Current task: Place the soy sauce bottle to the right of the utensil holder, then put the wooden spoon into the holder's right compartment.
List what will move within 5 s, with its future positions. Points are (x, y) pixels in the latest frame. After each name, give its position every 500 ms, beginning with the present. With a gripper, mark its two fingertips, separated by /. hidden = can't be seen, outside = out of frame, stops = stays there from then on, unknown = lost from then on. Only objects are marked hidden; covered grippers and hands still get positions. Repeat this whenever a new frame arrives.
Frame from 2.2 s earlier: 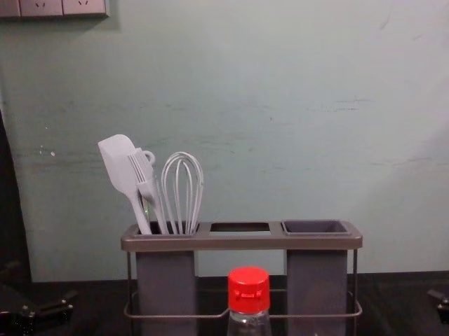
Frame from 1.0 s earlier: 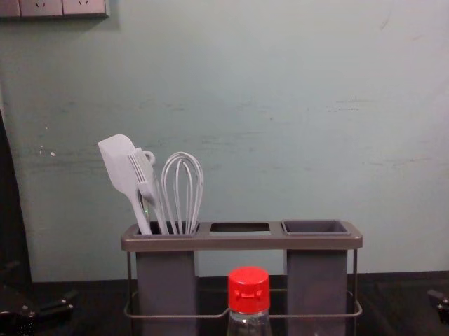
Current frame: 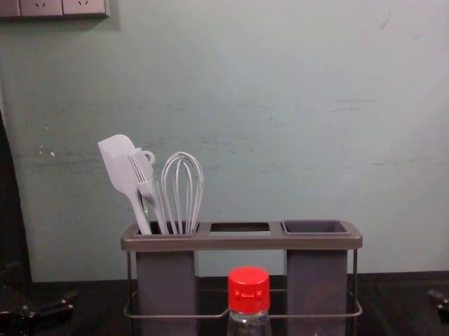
soy sauce bottle with red cap: (248, 304) (248, 304) (248, 304) (248, 304) (248, 304) (248, 304) (248, 304) (250, 304) (257, 301) (265, 298) (299, 293)
robot's right gripper: (434, 299)/outside (446, 259)/outside outside (370, 311)/(400, 267) outside/(308, 293) outside/(270, 285) (210, 324)/(249, 275) (207, 322)/(247, 273) (212, 312)/(240, 278) (221, 304)/(236, 285) (259, 272)/(274, 253)

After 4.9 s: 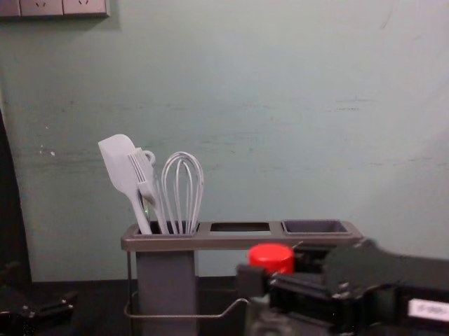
soy sauce bottle with red cap: (271, 295) (412, 286) (448, 326) (443, 307) (422, 276) (404, 276) (399, 277) (388, 276) (384, 279) stops
robot's right gripper: (240, 280)/(256, 261) (378, 256)/(393, 239) outside outside (403, 215)/(417, 207) (383, 216)/(398, 208) (382, 220)/(398, 214) (370, 219)/(385, 212) (365, 226)/(380, 218) (361, 228)/(382, 217) (355, 232)/(392, 214)

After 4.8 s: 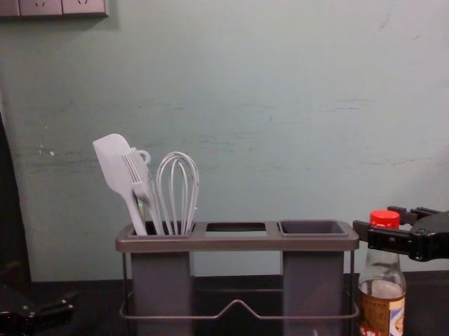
robot's right gripper: (357, 230)/(389, 215) (354, 232)/(392, 214) (362, 227)/(401, 207) (370, 195)/(409, 172) (347, 178)/(380, 145) (285, 283)/(322, 241) outside outside outside outside outside

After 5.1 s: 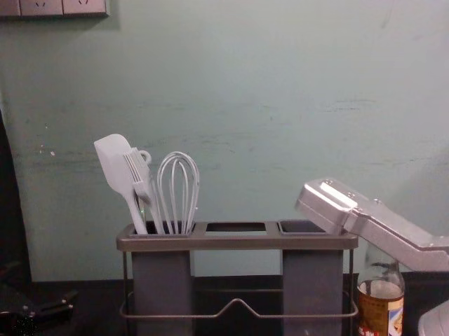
wooden spoon: hidden hidden hidden hidden (319, 317) (336, 270) (331, 192) (319, 106) (297, 94) (285, 111) (275, 135)
robot's right gripper: outside outside outside outside outside (302, 279)/(342, 240) (278, 159)/(324, 119) (274, 75)/(322, 39) (261, 61)/(304, 32) (246, 92)/(283, 64) (238, 111)/(274, 83)

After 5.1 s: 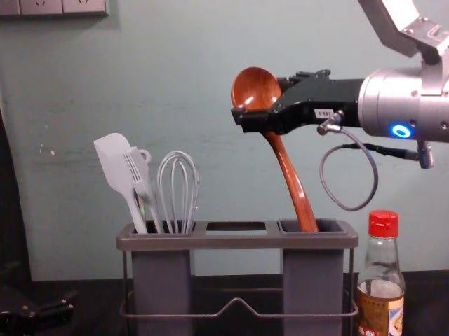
wooden spoon: (273, 140) (281, 141) (290, 140) (302, 153) (307, 181) (305, 199) (306, 211) (305, 218) (295, 224) stops
robot's right gripper: (239, 115)/(274, 87) (247, 117)/(283, 88) (261, 118)/(298, 88) (276, 133)/(314, 103) (282, 161)/(319, 131) (280, 178)/(317, 148) (282, 193)/(320, 162) (284, 196)/(323, 165) (281, 198)/(326, 161) (284, 194)/(330, 158) (327, 189)/(384, 149)

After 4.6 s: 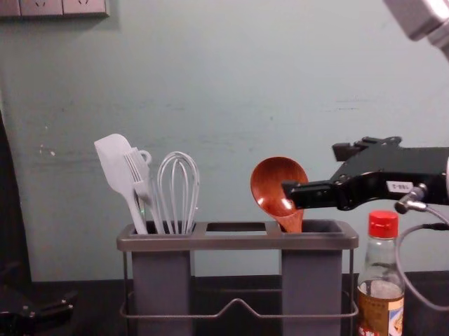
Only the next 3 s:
robot's right gripper: (289, 190)/(336, 153) (337, 194)/(397, 152) (370, 258)/(440, 221) (401, 320)/outside (396, 321)/outside stops

